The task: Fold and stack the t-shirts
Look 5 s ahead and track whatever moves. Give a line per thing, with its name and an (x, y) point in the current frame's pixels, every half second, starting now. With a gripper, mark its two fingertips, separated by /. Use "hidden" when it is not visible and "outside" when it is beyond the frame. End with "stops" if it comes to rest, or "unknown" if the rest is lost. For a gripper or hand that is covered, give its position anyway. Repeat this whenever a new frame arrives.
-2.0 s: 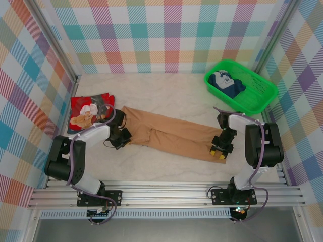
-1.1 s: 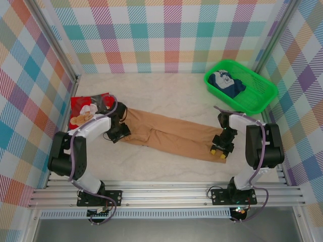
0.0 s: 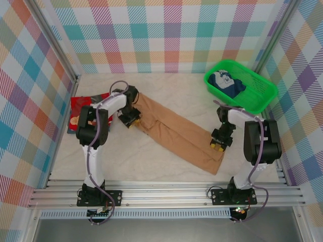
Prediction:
tan t-shirt: (176, 133) (176, 130) (176, 128) (176, 126) (169, 121) stops
robot's left gripper: (130, 126)/(135, 123) (145, 96)/(149, 92) (148, 111)/(153, 106) (157, 128)/(161, 124) (147, 116)/(152, 112) (140, 137)/(147, 133) (136, 167)/(144, 163) (141, 163)/(146, 161) (142, 163)/(144, 163) (148, 161)/(148, 161) (147, 162)/(147, 162)
robot's right gripper: (214, 148)/(218, 150) (183, 155)/(188, 158) (200, 139)/(206, 142) (195, 153)/(200, 155) (180, 153)/(185, 154) (187, 161)/(194, 165) (182, 169)/(187, 173) (181, 168)/(187, 172) (173, 153)/(178, 158) (176, 161)/(182, 165) (179, 165)/(181, 166)

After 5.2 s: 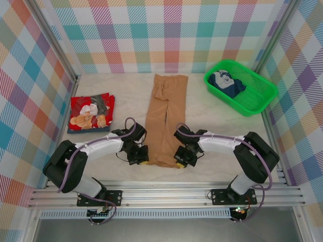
tan t-shirt: (166, 122) (166, 119) (166, 117) (166, 113) (166, 111) (166, 110) (166, 110) (166, 110) (166, 110) (165, 108) (166, 107)
robot's left gripper: (147, 162)/(147, 162) (144, 166)/(144, 166) (146, 146)/(146, 146) (148, 119)/(148, 119) (145, 110)/(151, 106) (141, 120)/(144, 117) (154, 116)/(154, 116) (149, 109)/(151, 108) (142, 138)/(150, 134) (143, 139)/(146, 137) (151, 130)/(151, 130)
robot's right gripper: (179, 165)/(179, 165) (182, 169)/(182, 169) (181, 147)/(181, 147) (181, 123)/(181, 123) (179, 111)/(186, 116) (187, 123)/(190, 125) (177, 118)/(177, 118) (178, 110)/(180, 112) (180, 136)/(186, 141) (180, 137)/(184, 140) (179, 131)/(179, 131)

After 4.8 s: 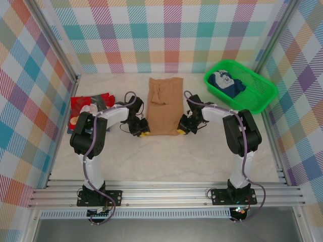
tan t-shirt: (165, 107) (167, 107) (167, 125) (168, 136) (168, 132) (169, 126) (169, 121) (170, 115) (171, 117) (171, 142) (171, 148)
robot's left gripper: (146, 135)/(148, 134) (151, 130)/(151, 130) (148, 151)/(148, 151) (144, 160)/(144, 160) (147, 138)/(147, 138) (148, 112)/(148, 112) (148, 99)/(154, 95) (144, 112)/(151, 107) (154, 117)/(156, 116) (153, 144)/(157, 143) (147, 148)/(155, 146)
robot's right gripper: (179, 132)/(179, 132) (180, 132)/(180, 132) (184, 150)/(184, 150) (187, 163)/(187, 163) (188, 140)/(188, 140) (186, 113)/(186, 113) (183, 93)/(190, 99) (187, 108)/(194, 113) (184, 117)/(186, 118) (186, 148)/(190, 150) (187, 149)/(192, 151)

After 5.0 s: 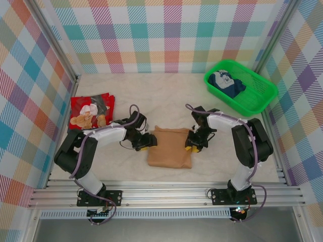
tan t-shirt: (171, 148) (171, 148) (172, 148) (169, 146) (156, 135) (136, 119) (118, 101) (95, 109) stops
robot's left gripper: (147, 148)/(155, 146) (149, 149)/(157, 146) (158, 145)/(165, 144) (159, 142)/(160, 142) (148, 129)/(149, 129) (130, 112)/(131, 112) (110, 92)/(111, 92) (80, 106)/(90, 107) (75, 111)/(88, 101) (80, 132)/(82, 119) (82, 126)/(82, 122)
robot's right gripper: (187, 150)/(191, 151) (188, 151)/(188, 151) (188, 151)/(188, 151) (187, 149)/(190, 150) (190, 136)/(196, 138) (190, 129)/(195, 131) (188, 129)/(193, 131) (189, 130)/(194, 132) (188, 131)/(193, 133) (185, 131)/(190, 134) (185, 132)/(190, 134)

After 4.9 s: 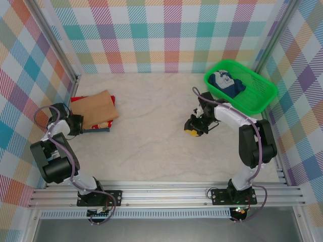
robot's left gripper: (82, 128)/(82, 121) (78, 121)/(79, 115) (80, 122)/(80, 122) (74, 115)/(74, 114) (72, 118)/(74, 117) (68, 120)/(73, 115) (76, 111)/(90, 98) (87, 135)/(106, 129) (100, 124)/(117, 122) (98, 122)/(115, 119) (98, 122)/(115, 119)
robot's right gripper: (185, 132)/(190, 134) (185, 132)/(190, 134) (185, 132)/(190, 134) (185, 132)/(190, 134) (185, 132)/(190, 134) (186, 133)/(190, 135) (192, 120)/(207, 127) (222, 127)/(241, 130) (221, 119)/(238, 122) (218, 117)/(235, 119) (215, 115)/(232, 116)

